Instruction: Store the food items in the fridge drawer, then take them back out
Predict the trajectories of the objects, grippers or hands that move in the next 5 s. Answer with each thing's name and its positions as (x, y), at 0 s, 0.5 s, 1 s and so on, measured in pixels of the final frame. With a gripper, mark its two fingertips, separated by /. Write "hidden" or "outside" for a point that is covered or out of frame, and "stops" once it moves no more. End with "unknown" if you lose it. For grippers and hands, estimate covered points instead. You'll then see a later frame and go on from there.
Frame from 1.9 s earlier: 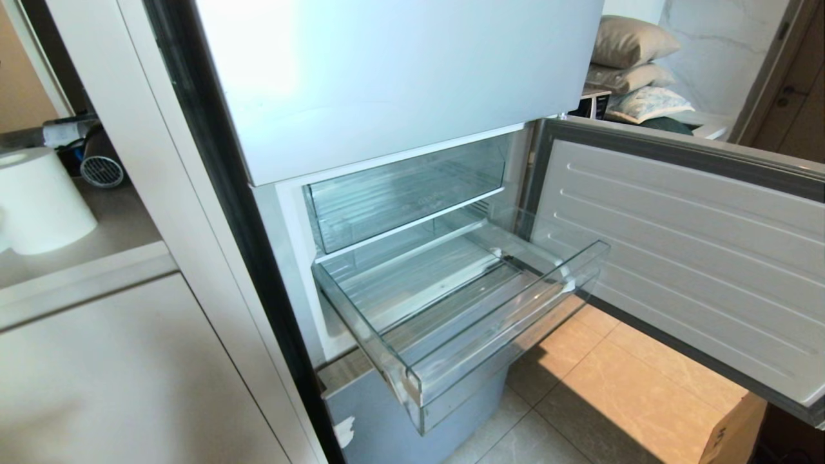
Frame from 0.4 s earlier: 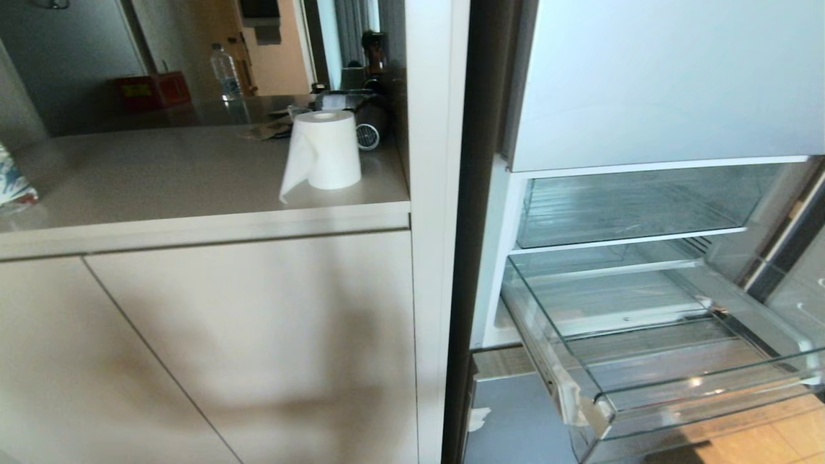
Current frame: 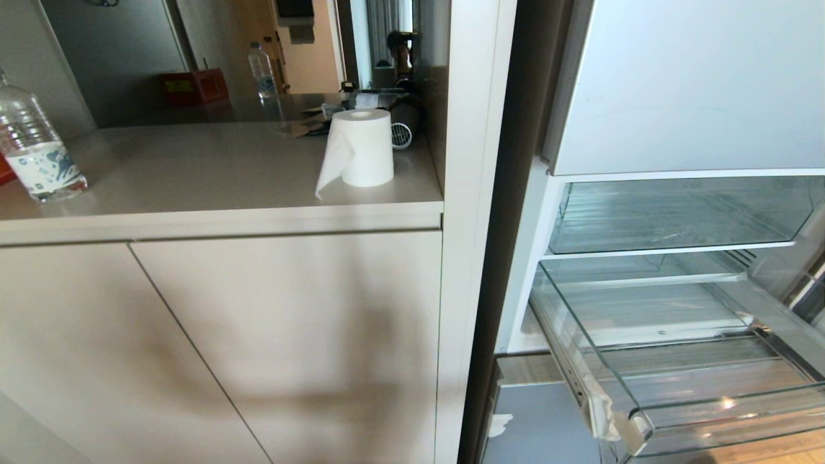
red apple: hidden (810, 395) (706, 322) (641, 304) (617, 314) (621, 319) (621, 320) (621, 320) (597, 316) (537, 305) (477, 295)
clear plastic fridge drawer: (690, 354) (690, 354) (690, 354) (690, 354) (690, 354) (690, 354) (690, 354) (690, 354) (664, 349) (599, 334) (535, 320)
silver fridge door with white lining: (817, 312) (817, 312) (817, 312) (817, 312) (817, 312) (817, 312) (817, 312) (817, 312) (804, 304) (770, 285) (735, 266)
right gripper: outside (781, 388)/(815, 363) (674, 314)/(710, 299) (616, 297)/(648, 286) (594, 305)/(627, 296) (607, 291)/(645, 287) (720, 301)/(747, 298) (813, 333)/(824, 325) outside outside outside

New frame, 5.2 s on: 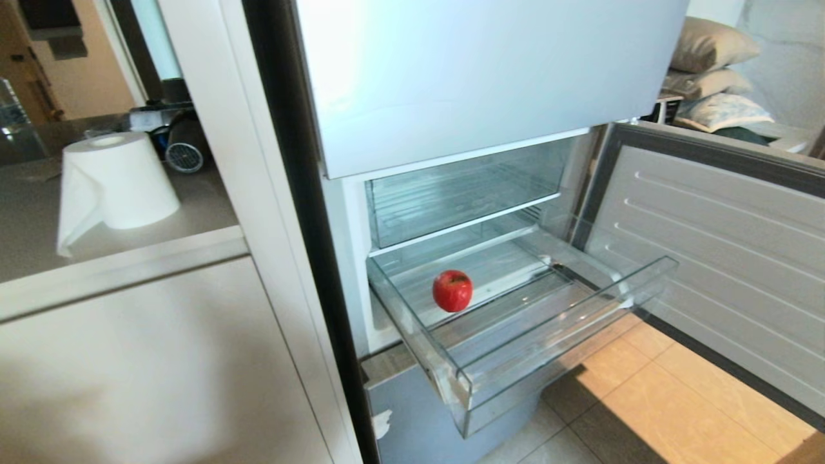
red apple: (452, 291) (369, 296) (349, 299) stops
clear plastic fridge drawer: (509, 314) (417, 311) (393, 313) stops
silver fridge door with white lining: (722, 258) (655, 239) (638, 233) stops

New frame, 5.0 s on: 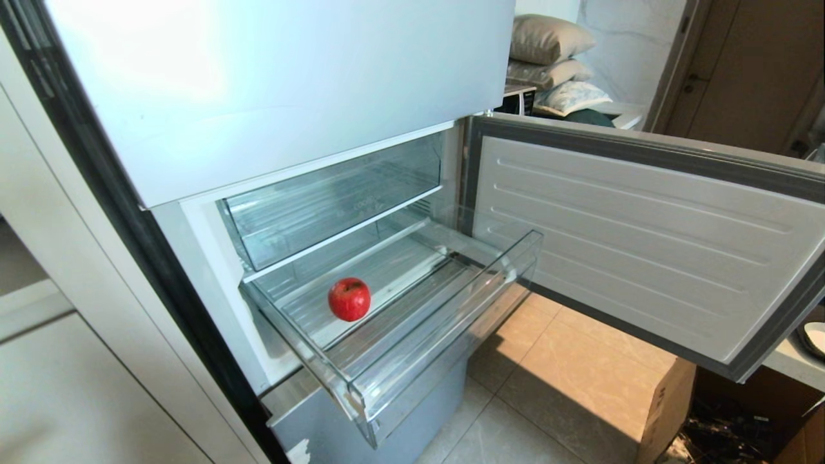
red apple: (349, 299) (349, 299) (349, 299) (349, 299) (349, 299) (349, 299) (349, 299) (427, 297) (504, 295) (558, 307) (612, 319)
clear plastic fridge drawer: (393, 313) (393, 313) (393, 313) (393, 313) (393, 313) (393, 313) (393, 313) (482, 319) (571, 325) (625, 339) (680, 353)
silver fridge door with white lining: (638, 233) (638, 233) (638, 233) (638, 233) (638, 233) (638, 233) (638, 233) (694, 247) (750, 260) (779, 291) (808, 321)

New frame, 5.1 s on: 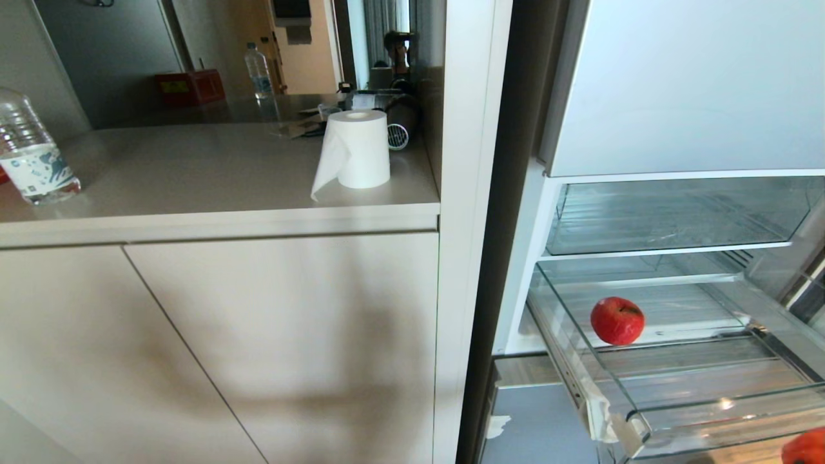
small orange pumpkin: (815, 459) (776, 405) (736, 351) (699, 301) (685, 314) (683, 328) stops
right gripper: outside outside outside (673, 295)/(708, 286) (659, 306)/(693, 297) (651, 306)/(677, 300) (679, 287)/(714, 286) outside outside outside outside

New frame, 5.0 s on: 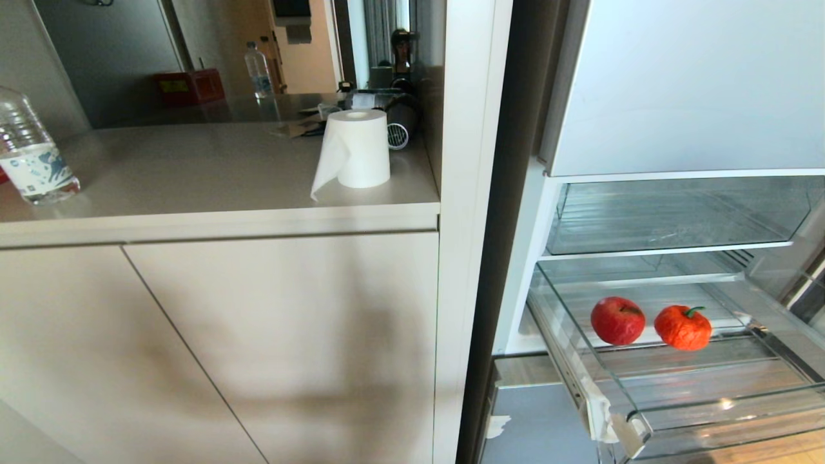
red apple: (619, 321) (601, 298) (575, 265) (557, 244) (557, 244) (557, 244) (557, 244) (502, 238) (414, 234) (333, 242) (300, 246)
small orange pumpkin: (683, 329) (661, 304) (626, 269) (602, 245) (602, 245) (602, 245) (602, 245) (544, 236) (455, 229) (376, 232) (344, 235)
clear plastic fridge drawer: (687, 354) (673, 334) (658, 301) (648, 280) (648, 280) (648, 280) (648, 280) (581, 268) (480, 256) (396, 258) (362, 260)
silver fridge door with white lining: (812, 325) (812, 325) (812, 325) (812, 325) (812, 325) (812, 325) (812, 325) (779, 291) (728, 259) (674, 246) (650, 240)
right gripper: outside (703, 412)/(722, 404) (652, 349)/(666, 342) (621, 311)/(633, 305) (670, 340)/(680, 336) (776, 411)/(782, 406) outside outside outside outside outside

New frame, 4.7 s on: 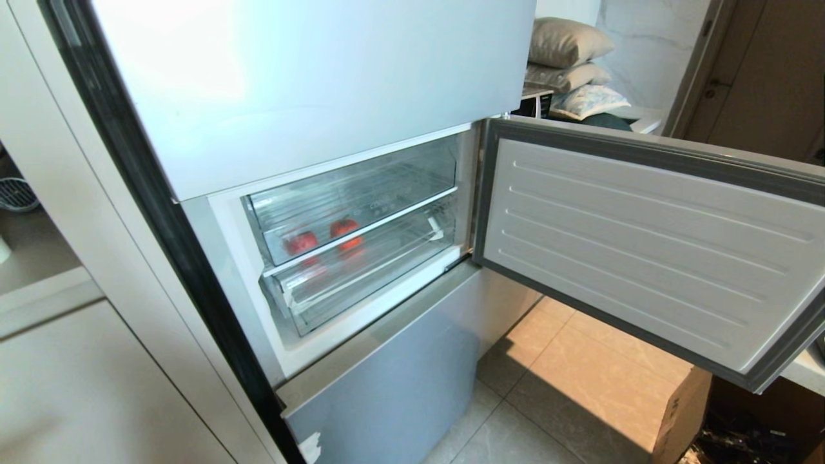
silver fridge door with white lining: (650, 240) (650, 240) (650, 240) (650, 240) (650, 240) (651, 241) (652, 252) (651, 274) (638, 294) (577, 303) (499, 309)

